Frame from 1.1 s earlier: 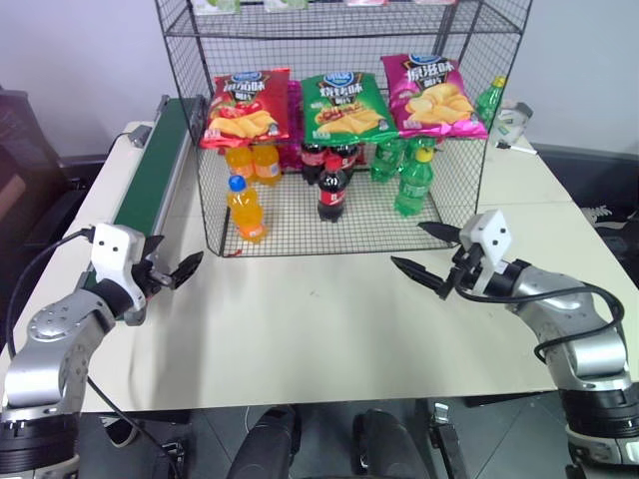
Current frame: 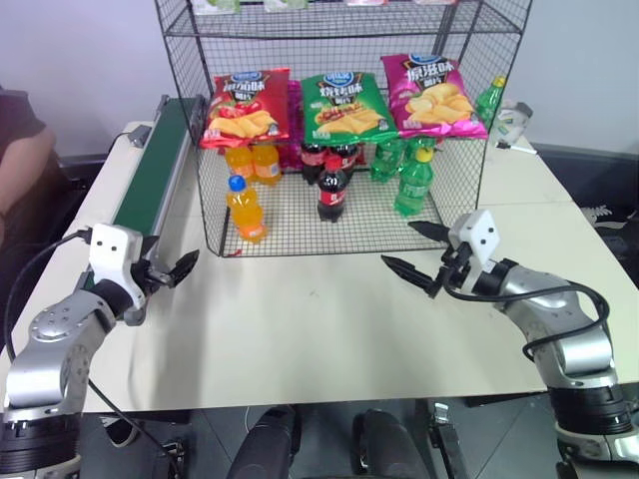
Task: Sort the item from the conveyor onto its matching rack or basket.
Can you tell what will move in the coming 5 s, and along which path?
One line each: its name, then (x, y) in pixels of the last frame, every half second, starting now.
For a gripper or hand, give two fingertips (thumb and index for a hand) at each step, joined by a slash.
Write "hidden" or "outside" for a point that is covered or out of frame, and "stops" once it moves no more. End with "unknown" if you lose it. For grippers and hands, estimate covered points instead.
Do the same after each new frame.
orange soda bottle with blue cap: (246, 211) (246, 211) (232, 201) (126, 135) (138, 123) (149, 112) (144, 125) (134, 144) (125, 164) (111, 189) (97, 217)
left gripper: (161, 236)/(200, 249) (157, 236)/(196, 250) (155, 235)/(196, 247) (159, 234)/(199, 242) (121, 230)/(169, 234) (83, 226)/(140, 225) (79, 227)/(137, 225) (78, 228)/(136, 226) (78, 230)/(136, 228) (69, 225)/(127, 222) (64, 220)/(119, 215)
right gripper: (380, 255)/(407, 224) (376, 258)/(402, 225) (373, 255)/(399, 222) (371, 253)/(398, 222) (365, 251)/(392, 218) (359, 248)/(386, 215) (351, 251)/(378, 218) (341, 257)/(366, 223) (330, 263)/(354, 228) stops
human hand: outside (131, 164)/(135, 186) (215, 165)/(230, 174) (70, 90)/(98, 79) (73, 80)/(104, 67) (75, 71)/(111, 54) outside outside outside outside outside

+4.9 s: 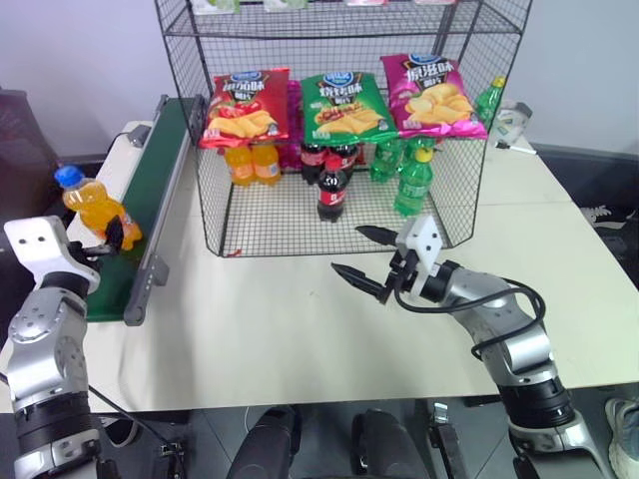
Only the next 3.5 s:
orange soda bottle with blue cap: (101, 211) (111, 195) (128, 167) (221, 205) (248, 208) stops
left gripper: (60, 220)/(118, 216) (79, 191)/(134, 185) (99, 155)/(152, 149) (201, 192)/(240, 190) (230, 194)/(263, 193) (224, 190)/(266, 188) (207, 176)/(253, 174) (183, 206)/(222, 221)
right gripper: (330, 263)/(354, 228) (330, 262)/(354, 226) (330, 261)/(354, 225) (338, 255)/(364, 220) (344, 253)/(370, 219) (344, 253)/(371, 219) (344, 253)/(371, 220) (375, 250)/(402, 216)

